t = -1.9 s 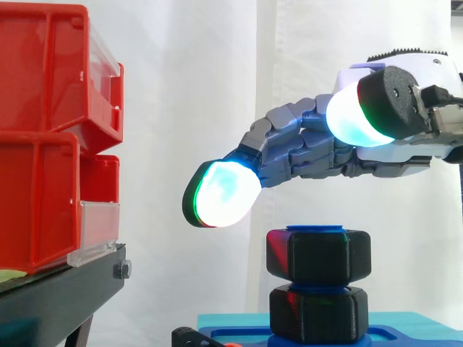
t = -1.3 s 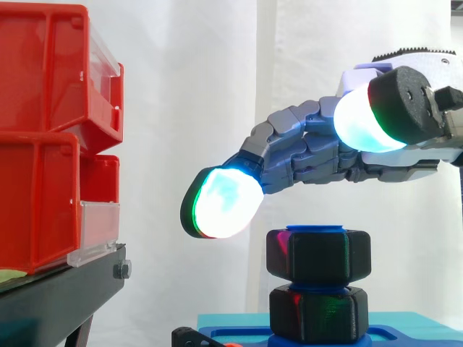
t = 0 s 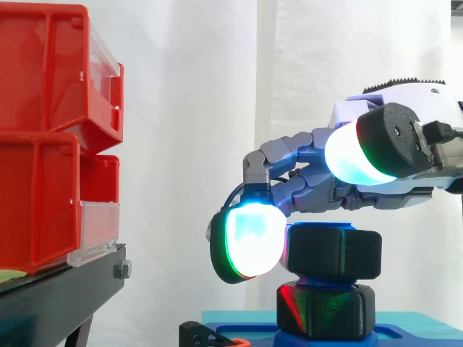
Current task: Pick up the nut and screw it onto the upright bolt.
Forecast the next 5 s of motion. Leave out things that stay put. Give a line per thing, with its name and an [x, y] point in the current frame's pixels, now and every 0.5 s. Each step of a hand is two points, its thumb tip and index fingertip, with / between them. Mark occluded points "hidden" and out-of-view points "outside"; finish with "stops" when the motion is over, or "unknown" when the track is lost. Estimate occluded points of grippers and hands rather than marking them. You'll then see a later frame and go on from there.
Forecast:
black hex nut: [330, 254] [327, 254] [323, 254] [323, 257] [320, 260] stops
robot hand with glowing fingertips: [327, 152]/[250, 275] [325, 158]/[258, 279] [323, 164]/[267, 283] [318, 157]/[282, 279] [297, 47]/[243, 174] [310, 72]/[206, 180] [323, 101]/[212, 221] [329, 122]/[232, 245] [324, 129]/[272, 245] [319, 137]/[313, 244] [311, 142]/[318, 241]

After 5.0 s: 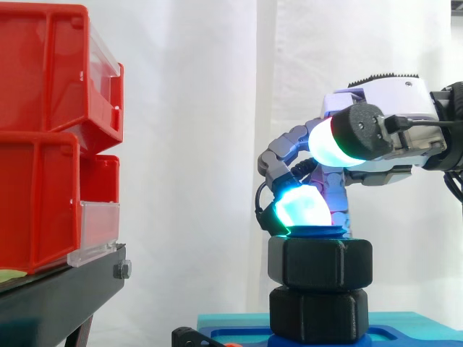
black hex nut: [320, 263] [320, 263] [320, 263] [320, 263] [320, 263] [320, 263] [320, 263] [328, 260] [326, 262] [327, 262] [318, 267]
robot hand with glowing fingertips: [311, 142]/[318, 241] [309, 127]/[239, 224] [317, 98]/[201, 199] [332, 94]/[200, 207] [341, 126]/[208, 238] [343, 153]/[214, 261] [349, 177]/[221, 282] [346, 174]/[237, 285] [336, 168]/[251, 276] [328, 170]/[271, 280] [325, 169]/[304, 266]

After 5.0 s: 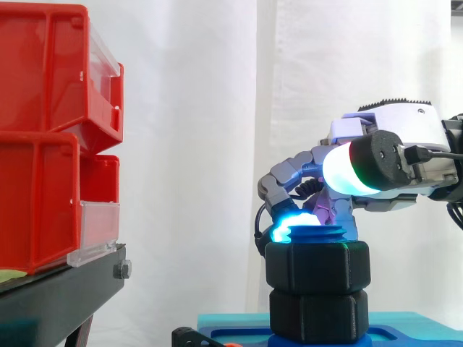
robot hand with glowing fingertips: [325, 169]/[304, 266] [326, 153]/[267, 248] [327, 137]/[229, 230] [329, 127]/[201, 219] [336, 141]/[207, 235] [343, 156]/[213, 250] [349, 166]/[218, 262] [354, 173]/[222, 271] [355, 179]/[229, 279] [352, 181]/[242, 283] [349, 184]/[254, 288]

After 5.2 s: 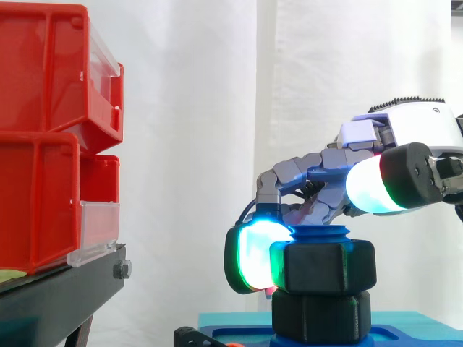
robot hand with glowing fingertips: [348, 185]/[259, 290] [347, 186]/[278, 291] [343, 187]/[294, 289] [337, 187]/[313, 281] [338, 181]/[278, 275] [340, 174]/[243, 268] [343, 183]/[235, 280] [346, 186]/[250, 290] [347, 187]/[260, 292] [342, 191]/[283, 292] [336, 185]/[294, 283]

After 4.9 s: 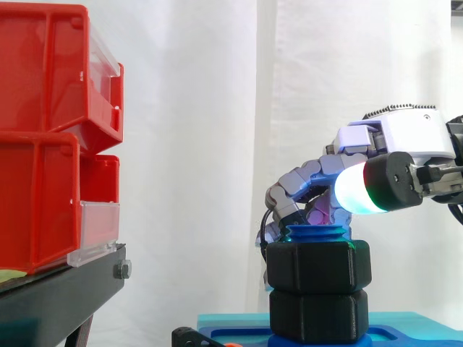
robot hand with glowing fingertips: [337, 188]/[307, 286] [332, 173]/[241, 273] [338, 171]/[239, 275] [342, 176]/[250, 285] [342, 182]/[271, 289] [337, 191]/[284, 291] [335, 195]/[266, 285] [347, 205]/[225, 261] [372, 230]/[226, 276] [394, 243]/[232, 293] [392, 230]/[241, 296]

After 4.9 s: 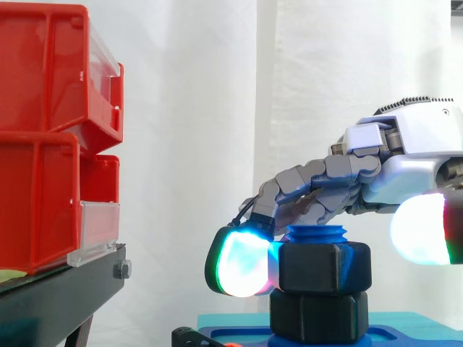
robot hand with glowing fingertips: [394, 231]/[238, 296] [388, 228]/[255, 296] [382, 225]/[272, 296] [375, 222]/[271, 298] [371, 212]/[248, 287] [376, 207]/[241, 281] [379, 207]/[251, 284] [373, 209]/[264, 285] [371, 210]/[282, 289] [372, 209]/[283, 291] [374, 207]/[272, 292]

